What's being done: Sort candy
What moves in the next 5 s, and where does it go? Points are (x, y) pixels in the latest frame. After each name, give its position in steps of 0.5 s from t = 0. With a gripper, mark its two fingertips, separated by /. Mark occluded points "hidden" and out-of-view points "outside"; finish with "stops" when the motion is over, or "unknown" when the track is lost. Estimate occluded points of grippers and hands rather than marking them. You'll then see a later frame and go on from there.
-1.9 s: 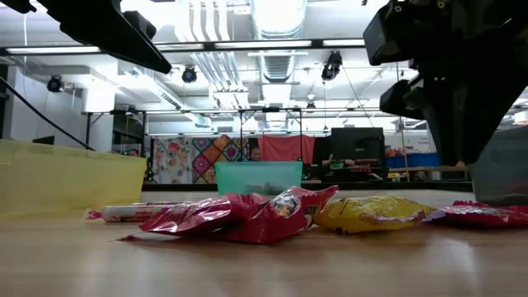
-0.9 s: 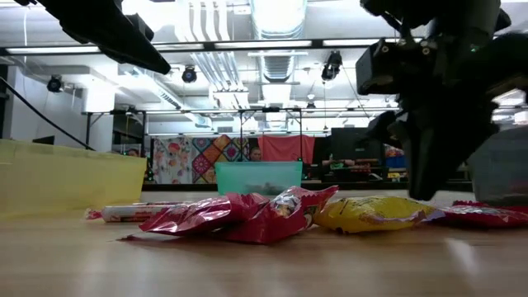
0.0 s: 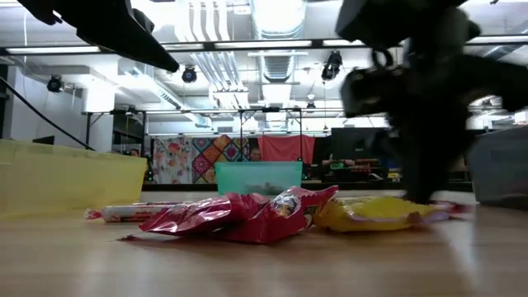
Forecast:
red candy packet: (427, 210) (351, 205) (351, 205) (351, 205) hidden (337, 191) hidden hidden hidden hidden (351, 116)
robot's left gripper: (175, 67)/(170, 64) (175, 67)/(171, 63) (176, 66)/(172, 62) (176, 65)/(173, 61) (178, 63)/(175, 58) (179, 61)/(176, 56) (179, 60)/(176, 55) (179, 60)/(176, 56) (179, 60)/(176, 55) stops
robot's right gripper: (414, 213)/(412, 213) (330, 143)/(328, 144) (353, 166)/(345, 165) (345, 170)/(332, 167) (355, 233)/(338, 217) (347, 216)/(337, 210) (335, 149)/(331, 151) (340, 156)/(334, 158) (341, 219)/(332, 210) (328, 213)/(328, 213) (363, 126)/(362, 127)

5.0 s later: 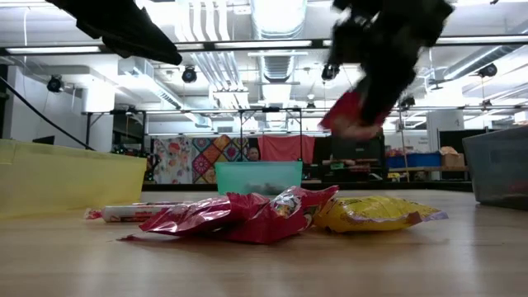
red candy packet: (351, 116) (496, 106) hidden hidden hidden hidden hidden hidden hidden hidden hidden
robot's left gripper: (178, 59)/(173, 52) (176, 50)/(170, 41) (149, 46)/(141, 25) outside outside outside outside outside outside outside outside
robot's right gripper: (363, 126)/(362, 127) outside outside (447, 71)/(437, 94) (451, 93)/(439, 113) (457, 92)/(443, 112) (456, 91)/(441, 112) (443, 83)/(428, 105) (443, 81)/(427, 103) (322, 44)/(305, 67) (262, 29)/(250, 52)

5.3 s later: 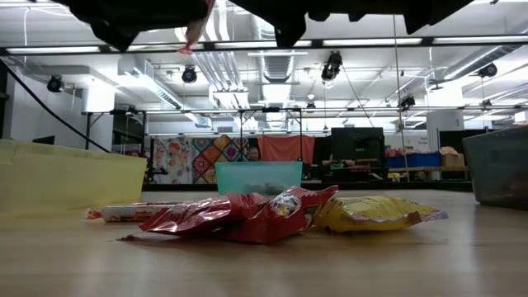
wrapped candy roll: (199, 20) (218, 17) (227, 17) (236, 39) hidden hidden hidden hidden hidden hidden hidden
robot's left gripper: (201, 13)/(201, 13) (221, 21)/(221, 20) (231, 12)/(232, 11) (226, 17)/(230, 6) (190, 28)/(191, 19) (180, 56)/(181, 48) (167, 94)/(161, 81) (95, 112)/(67, 93) outside outside outside
robot's right gripper: outside outside/(221, 1) outside (223, 7)/(223, 10) (262, 107)/(264, 108) (267, 132)/(274, 136) (258, 91)/(264, 101) (262, 73)/(266, 85) (262, 68)/(265, 81) stops

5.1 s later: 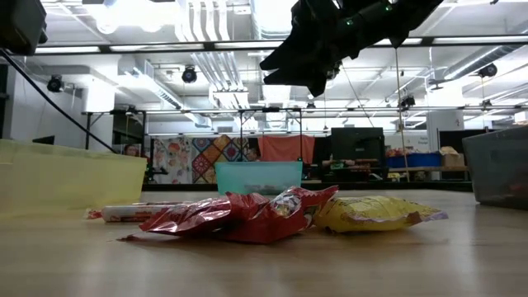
robot's left gripper: outside outside outside outside outside outside (7, 66)/(7, 66) outside outside outside outside
robot's right gripper: (261, 67)/(264, 80) (261, 67)/(264, 80) (261, 66)/(264, 79) (264, 70)/(266, 83) (266, 74)/(268, 87) (267, 78)/(270, 90) (268, 78)/(270, 90) (271, 84)/(273, 96) (273, 88)/(275, 99) stops

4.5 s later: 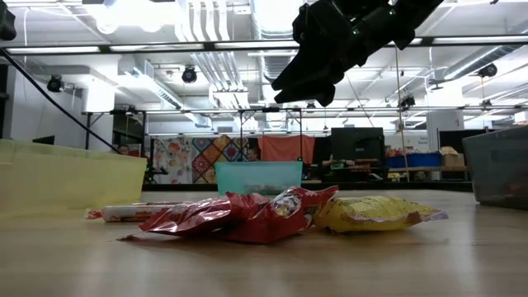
yellow candy packet: hidden hidden (7, 73) (53, 97) hidden hidden hidden hidden hidden hidden hidden
robot's left gripper: outside outside outside (50, 93)/(50, 93) (44, 130)/(51, 132) (132, 93)/(139, 89) (172, 121)/(169, 125) (180, 186)/(176, 190) (179, 190)/(174, 192) (161, 203)/(155, 204) (156, 211)/(154, 213)
robot's right gripper: (273, 88)/(275, 99) (275, 89)/(277, 100) (275, 88)/(277, 100) (275, 87)/(277, 99) (275, 86)/(278, 100) (279, 91)/(282, 106) (306, 109)/(304, 122) (316, 84)/(313, 100) (316, 86)/(313, 102) (314, 89)/(312, 105) (312, 93)/(310, 105)

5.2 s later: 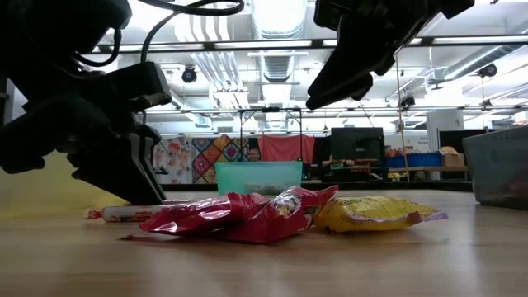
wrapped candy roll: (163, 205) (220, 131) (261, 78) (268, 64) (266, 61) (268, 84) (266, 133) hidden hidden hidden hidden
robot's left gripper: (161, 208)/(160, 208) (224, 120)/(224, 120) (256, 76)/(256, 76) (261, 64)/(261, 64) (261, 64)/(262, 63) (239, 78)/(244, 75) (191, 91)/(194, 89) (187, 110)/(191, 107) (184, 122)/(187, 115) (189, 127)/(193, 121) (190, 129)/(192, 123)
robot's right gripper: (310, 95)/(308, 106) (283, 57)/(281, 72) (275, 44)/(274, 59) (275, 44)/(274, 59) (275, 50)/(275, 53) (274, 71)/(275, 73) (268, 124)/(271, 125) (250, 141)/(254, 142) (252, 133)/(256, 135) (261, 130)/(263, 131) (297, 69)/(297, 70)

